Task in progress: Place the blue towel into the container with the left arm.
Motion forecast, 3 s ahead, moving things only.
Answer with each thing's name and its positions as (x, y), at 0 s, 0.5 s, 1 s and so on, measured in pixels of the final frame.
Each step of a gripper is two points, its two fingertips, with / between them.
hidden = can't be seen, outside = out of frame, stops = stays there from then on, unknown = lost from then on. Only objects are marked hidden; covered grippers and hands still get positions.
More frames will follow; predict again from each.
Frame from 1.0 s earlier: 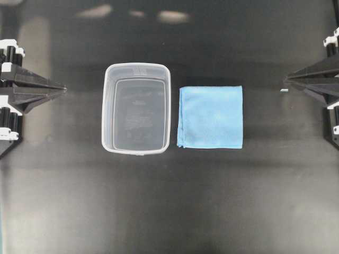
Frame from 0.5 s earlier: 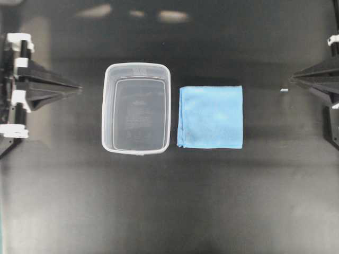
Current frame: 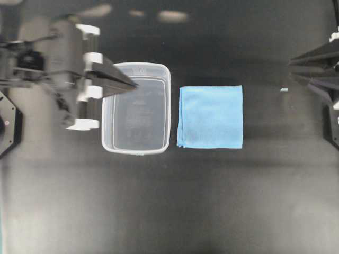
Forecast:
blue towel: (211, 117) (211, 117) (211, 117) (211, 117) (211, 118) (200, 111) (190, 104)
left gripper: (138, 85)/(137, 87) (179, 63)/(175, 100) (215, 80)/(209, 117) (215, 93)/(212, 129) (213, 105)/(213, 127) (197, 99)/(197, 113) (181, 93)/(180, 98)
right gripper: (289, 63)/(290, 75) (303, 53)/(306, 87) (310, 52)/(311, 87) (310, 53)/(311, 87) (309, 53)/(311, 86) stops

